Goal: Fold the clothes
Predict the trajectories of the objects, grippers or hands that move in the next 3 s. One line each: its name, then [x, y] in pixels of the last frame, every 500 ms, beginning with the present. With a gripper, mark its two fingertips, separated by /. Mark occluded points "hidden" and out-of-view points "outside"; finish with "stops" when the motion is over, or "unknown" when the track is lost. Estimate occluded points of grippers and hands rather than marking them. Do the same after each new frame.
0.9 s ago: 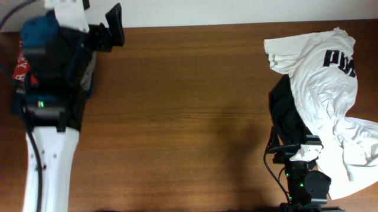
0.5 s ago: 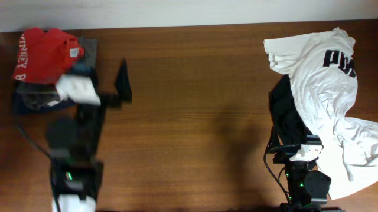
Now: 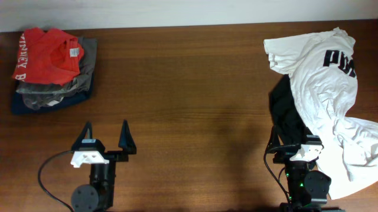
robot's left gripper: [90, 123]/[123, 120] [94, 131]/[126, 127] [110, 133]/[141, 137] stops

